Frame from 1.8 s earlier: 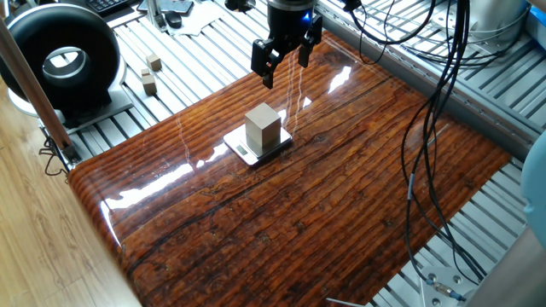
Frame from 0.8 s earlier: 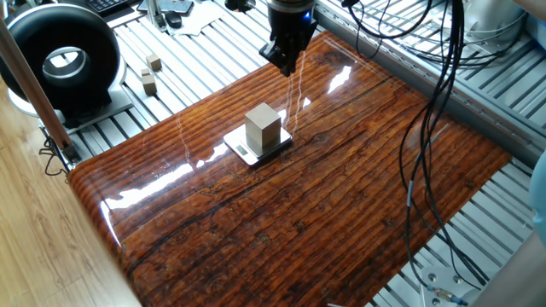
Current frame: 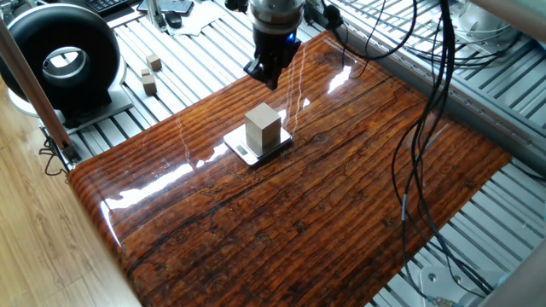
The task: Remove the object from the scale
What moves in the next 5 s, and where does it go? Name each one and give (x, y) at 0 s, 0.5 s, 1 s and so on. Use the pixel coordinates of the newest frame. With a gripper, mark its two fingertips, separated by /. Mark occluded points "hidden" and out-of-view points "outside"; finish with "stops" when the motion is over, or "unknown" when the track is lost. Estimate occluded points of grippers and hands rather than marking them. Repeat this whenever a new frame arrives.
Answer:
gripper: (270, 87)/(270, 87) (263, 92)/(263, 91) (268, 95)/(268, 95) (274, 107)/(277, 104) (250, 112)/(273, 97) (244, 110)/(267, 91) (245, 110)/(272, 89) (250, 117)/(276, 97) (251, 122)/(279, 104) (248, 121)/(277, 105) (247, 123)/(276, 107)

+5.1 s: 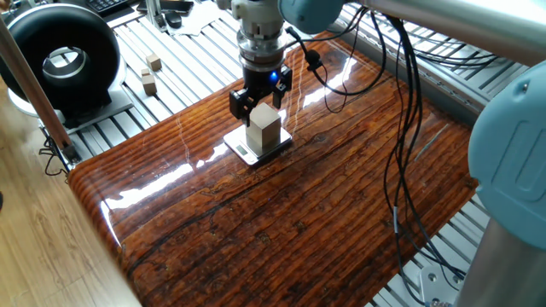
wooden cube: (263, 125) (263, 125) (263, 125) (263, 125) (262, 124) (261, 123) (265, 116) (279, 98) (303, 92) (308, 94) (306, 99)
gripper: (247, 123)/(276, 108) (249, 126)/(276, 111) (252, 128)/(277, 113) (252, 129)/(276, 114) (251, 128)/(272, 115) (251, 126)/(268, 115) (254, 120)/(269, 111) (268, 102)/(281, 94) (294, 92)/(305, 83) (302, 95)/(314, 84) (297, 101)/(310, 90)

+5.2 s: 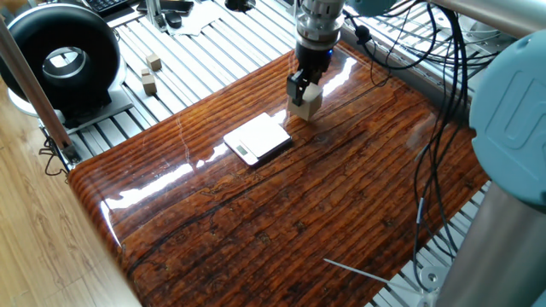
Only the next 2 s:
gripper: (297, 102)/(310, 91) (293, 105)/(309, 89) (294, 107)/(310, 88) (292, 97)/(308, 76) (281, 77)/(281, 77)

